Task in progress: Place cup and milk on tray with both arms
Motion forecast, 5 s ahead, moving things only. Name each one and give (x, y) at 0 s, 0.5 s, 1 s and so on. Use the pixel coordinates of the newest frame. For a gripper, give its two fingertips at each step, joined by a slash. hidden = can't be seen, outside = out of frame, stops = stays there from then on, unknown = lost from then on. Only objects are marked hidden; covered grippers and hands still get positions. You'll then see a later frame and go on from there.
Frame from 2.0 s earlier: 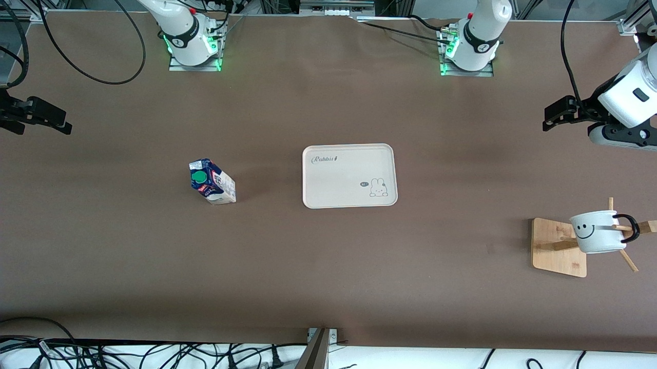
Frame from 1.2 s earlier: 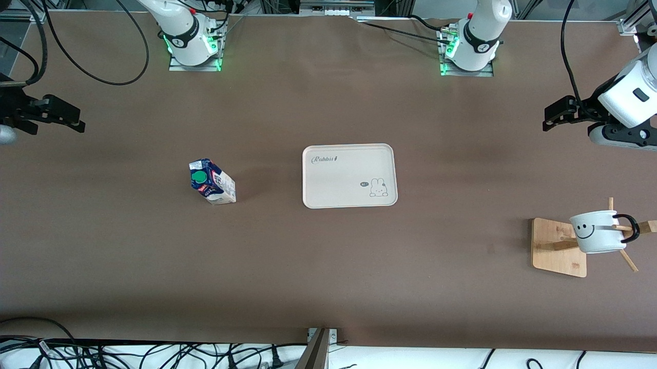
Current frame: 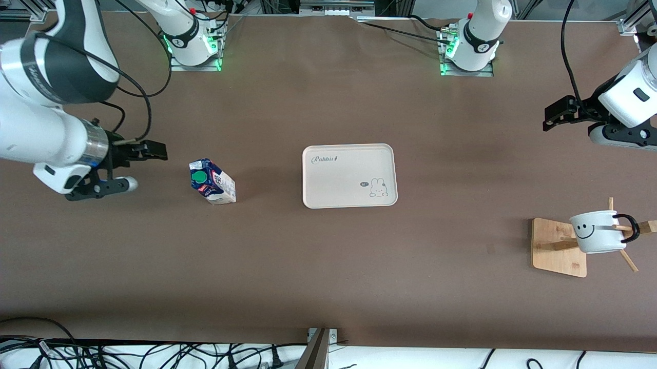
robot's right gripper: (130, 163)/(165, 157) (166, 172)/(199, 169) (181, 183)/(212, 180) (182, 185)/(213, 183) (181, 174)/(211, 171) (180, 174)/(211, 171) (187, 175)/(216, 172) (194, 174)/(216, 171) (194, 173)/(213, 171) stops

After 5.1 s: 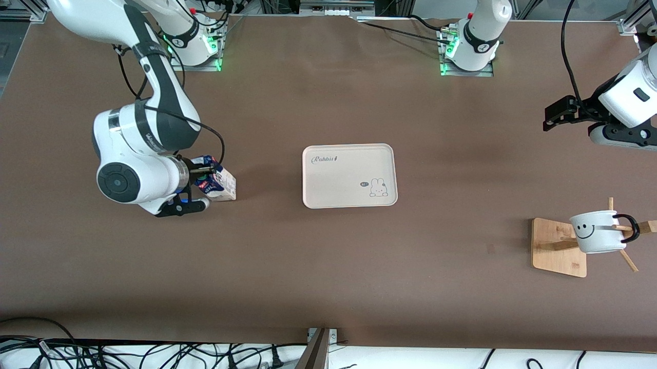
blue and white milk carton: (212, 178) (206, 160) (233, 149) (260, 147) (276, 153) (292, 159) (308, 162) (320, 161) stops
robot's left gripper: (546, 127)/(587, 132) (546, 127)/(587, 132) (546, 127)/(587, 132) (550, 131)/(591, 135) (549, 158)/(586, 160) (567, 177)/(603, 176) (573, 189)/(602, 181) (575, 213)/(592, 200) (573, 224)/(583, 213) (576, 226)/(583, 220) (577, 223)/(579, 221)
robot's right gripper: (193, 170)/(209, 167) (180, 149)/(197, 147) (215, 134)/(233, 134) (249, 127)/(267, 129) (275, 138)/(292, 139) (282, 144)/(298, 144) (297, 148)/(312, 147) (304, 145)/(319, 142) (303, 148)/(318, 146) (297, 153)/(312, 152) (309, 150)/(322, 150)

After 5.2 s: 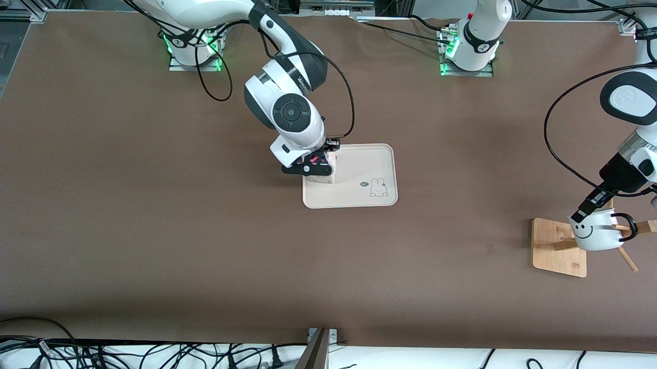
white smiley mug with black handle: (601, 230) (574, 212) (548, 193) (525, 171) (504, 145) (467, 128) (419, 137) (388, 152) (374, 156) stops
robot's left gripper: (576, 220)/(577, 219) (573, 215)/(575, 214) (542, 185)/(545, 185) (514, 144)/(516, 145) (493, 118)/(496, 118) (466, 99)/(469, 99) (403, 130)/(406, 130) (366, 148)/(369, 147) (357, 150)/(360, 149) (354, 156)/(360, 153) (351, 164)/(376, 154)
robot's right gripper: (311, 149)/(324, 150) (313, 149)/(326, 148) (313, 149)/(327, 148) (306, 149)/(335, 146) (301, 135)/(333, 132) (249, 117)/(288, 116) (155, 119)/(193, 128) (94, 139)/(135, 146) (98, 163)/(137, 165) (90, 160)/(132, 160) (75, 161)/(116, 162)

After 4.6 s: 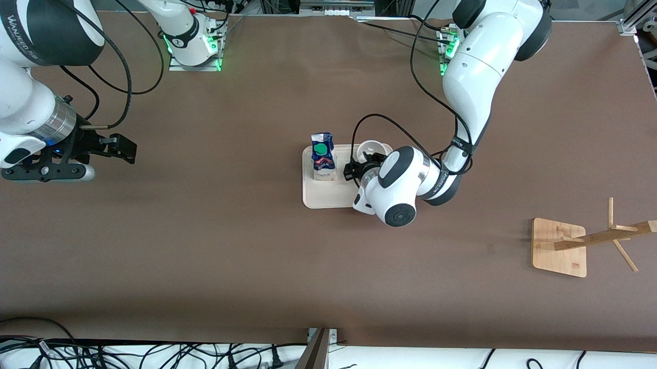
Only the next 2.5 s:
robot's left gripper: (352, 157)/(363, 153) (358, 166)/(385, 155) (429, 175)/(464, 175) (500, 169)/(540, 176) (538, 148)/(582, 152) (539, 135)/(582, 138)
robot's right gripper: (90, 160)/(131, 160) (68, 161)/(108, 163) (55, 157)/(97, 159) (37, 152)/(81, 155) stops

